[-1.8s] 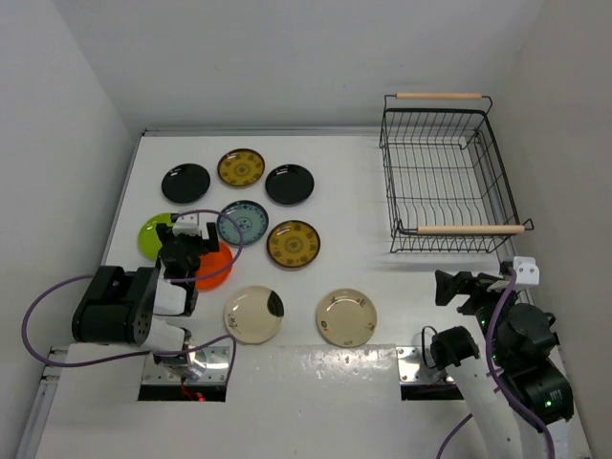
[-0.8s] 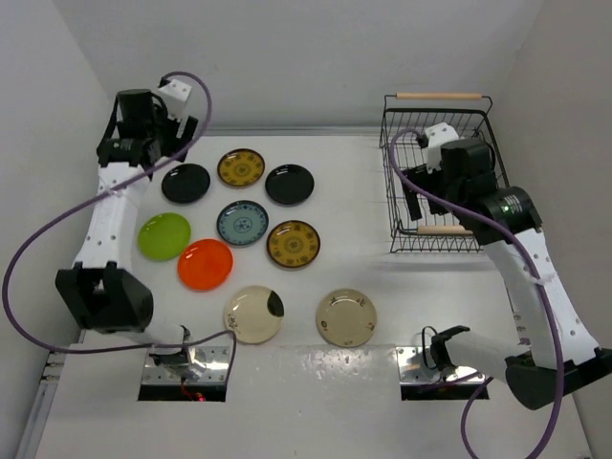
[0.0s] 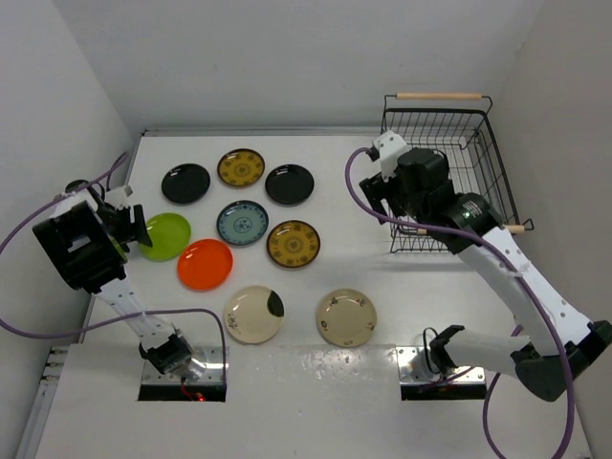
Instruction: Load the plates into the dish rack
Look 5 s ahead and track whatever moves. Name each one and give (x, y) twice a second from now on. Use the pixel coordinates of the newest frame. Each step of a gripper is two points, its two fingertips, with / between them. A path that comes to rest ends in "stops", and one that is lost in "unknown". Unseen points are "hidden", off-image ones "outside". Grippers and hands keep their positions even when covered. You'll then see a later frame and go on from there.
lime green plate: (164, 236) (170, 237) (168, 204) (237, 190) (282, 189) (371, 174) (446, 160) (476, 206) (479, 199) hidden (478, 206)
orange plate: (205, 264) (213, 272) stops
robot's left gripper: (131, 250)/(152, 244) (147, 242)/(147, 242) (141, 213)/(141, 213) (221, 164)/(221, 164) (258, 175)/(258, 175) (206, 151)/(232, 165) (201, 217)/(214, 224) (198, 218)/(212, 225) (197, 219)/(211, 226) (197, 221)/(211, 228) (195, 228)/(211, 236)
robot's right gripper: (376, 200)/(407, 181) (359, 215)/(388, 195) (352, 223)/(377, 202) (292, 210)/(318, 183) (293, 191)/(294, 191) (377, 151)/(380, 150) (480, 191)/(483, 190) (489, 204)/(491, 204) (483, 204)/(486, 204) (494, 191)/(497, 191) (485, 210)/(492, 209)

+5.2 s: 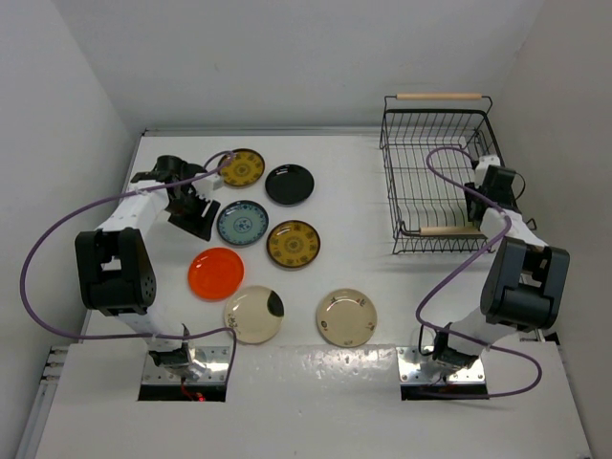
orange plate: (215, 273) (215, 273) (215, 273) (215, 273) (215, 273) (217, 274) (224, 276) (244, 241) (264, 227) (333, 196) (467, 177)
robot's left gripper: (194, 230)/(210, 239) (194, 238)/(210, 248) (199, 251)/(214, 263) (192, 255)/(208, 266) (189, 265)/(204, 274) (192, 266)/(203, 272) (204, 272)/(204, 272) (211, 215)/(211, 215) (251, 205)/(251, 205) (213, 175)/(237, 193) (190, 183)/(218, 194)
robot's right gripper: (479, 211)/(499, 209) (493, 211)/(511, 211) (490, 195)/(526, 198) (477, 179)/(492, 180) (410, 211)/(411, 211) (395, 211)/(396, 211) (399, 194)/(404, 194) (351, 199)/(373, 192) (279, 216)/(285, 211) (349, 170)/(351, 170) (484, 171)/(486, 171)

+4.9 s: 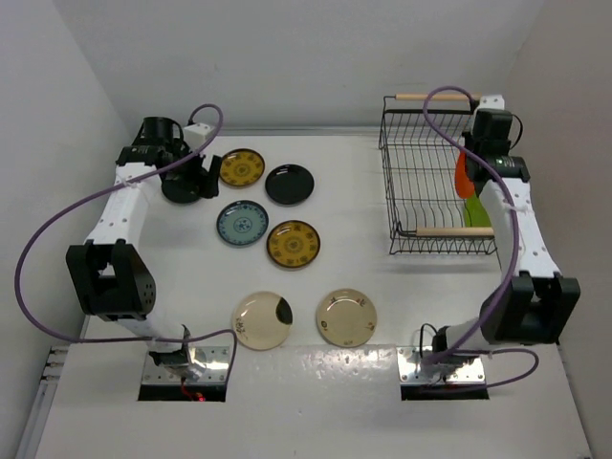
orange plate: (466, 172) (474, 205) (471, 207) (471, 208) (471, 208) (471, 208) (471, 208) (471, 208) (471, 208) hidden (471, 208)
beige plate with small motifs: (346, 317) (346, 317) (346, 317) (346, 317) (346, 317) (346, 317) (346, 318) (340, 315) (330, 254) (413, 137) hidden
robot's left gripper: (189, 181)/(218, 192) (190, 188)/(218, 198) (189, 190)/(217, 200) (188, 190)/(216, 200) (187, 189)/(215, 200) (183, 198)/(211, 209) (188, 203)/(217, 217) (190, 206)/(218, 220) (190, 208)/(218, 222) (191, 209)/(219, 223) (211, 225)/(232, 243)
robot's right gripper: (484, 161)/(486, 161) (487, 195)/(489, 195) (477, 203)/(481, 202) (473, 197)/(492, 193) (444, 157)/(480, 150) (335, 254)/(358, 237) (351, 303)/(378, 293) (363, 313)/(366, 312) (354, 274)/(355, 273) (443, 134)/(444, 134) (487, 184)/(488, 184)

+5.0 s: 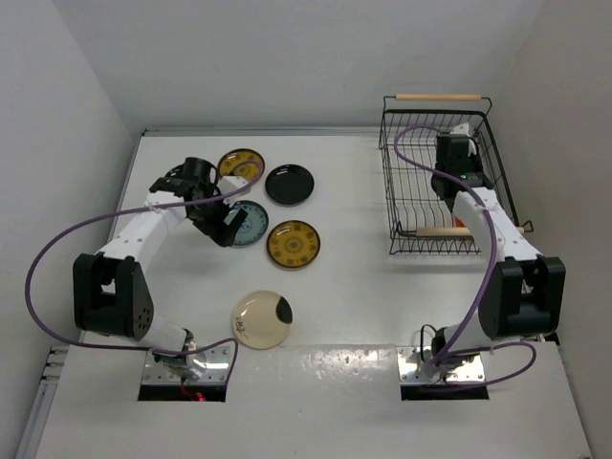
cream plate with dark patch: (262, 319) (262, 319) (262, 319) (262, 319) (262, 319) (262, 319) (262, 319) (260, 311) (253, 282) hidden (452, 203)
robot's left gripper: (211, 225)/(232, 243) (213, 228)/(233, 246) (214, 224)/(234, 242) (216, 224)/(236, 243) (232, 248)/(245, 270) (235, 268)/(244, 292) (198, 221)/(222, 236) (162, 232)/(193, 239) (161, 231)/(192, 238) (155, 207)/(186, 213) (160, 209)/(189, 214)
robot's right gripper: (487, 184)/(488, 184) (476, 201)/(477, 201) (483, 188)/(484, 188) (483, 195)/(484, 195) (474, 205)/(479, 203) (454, 191)/(491, 185) (307, 244)/(331, 231) (275, 315)/(286, 308) (280, 278)/(280, 278) (442, 134)/(443, 134) (472, 189)/(473, 189)

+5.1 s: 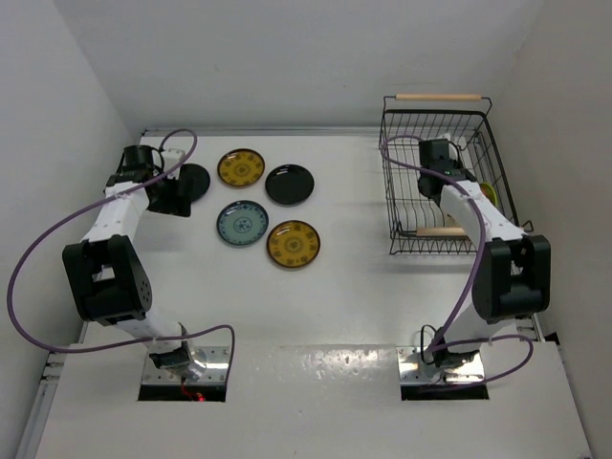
yellow patterned plate: (293, 244) (293, 244) (293, 244) (293, 244) (292, 245) (298, 228) (324, 173) hidden hidden (442, 208) (445, 208)
robot's left gripper: (160, 208)/(189, 213) (159, 207)/(189, 212) (159, 207)/(189, 212) (156, 206)/(186, 211) (152, 201)/(182, 207) (147, 200)/(178, 206) (150, 184)/(181, 191) (154, 188)/(185, 195) (155, 189)/(185, 196) (157, 193)/(186, 199) (161, 192)/(185, 196)
robot's right gripper: (470, 193)/(471, 193) (464, 202)/(467, 201) (438, 175)/(475, 166) (336, 160)/(365, 143) (298, 235)/(315, 229) (312, 245)/(313, 245) (361, 154)/(362, 154) (475, 164)/(476, 164) (464, 194)/(465, 194) (449, 209)/(466, 206) (403, 149)/(434, 144)

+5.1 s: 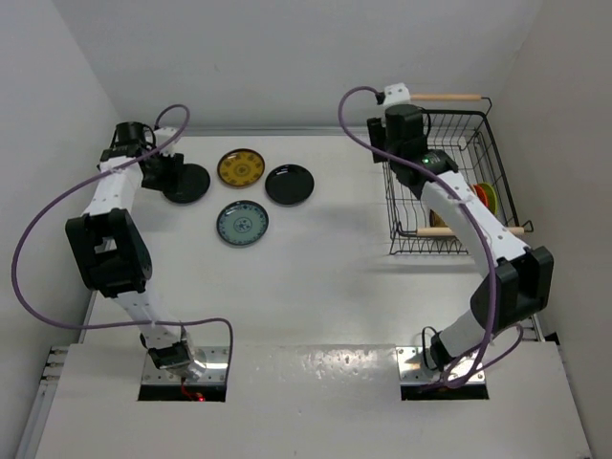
yellow patterned plate: (241, 167) (241, 167) (244, 169) (247, 164) (255, 155) (286, 171) (302, 165) (390, 170) (437, 205) stops
robot's left gripper: (167, 187)/(183, 189) (203, 159)/(221, 161) (217, 164)/(232, 165) (231, 166)/(231, 166) (227, 119)/(227, 119) (271, 151)/(271, 151) (257, 143)/(271, 153) (193, 138)/(223, 152) (188, 153)/(217, 168) stops
robot's right gripper: (382, 144)/(406, 138) (338, 168)/(357, 160) (339, 170)/(358, 161) (339, 170)/(359, 161) (306, 166)/(334, 152) (295, 162)/(309, 160) (304, 172)/(306, 171) (448, 138)/(451, 138) (449, 199)/(451, 199) (447, 199)/(450, 199) (446, 191)/(449, 191)

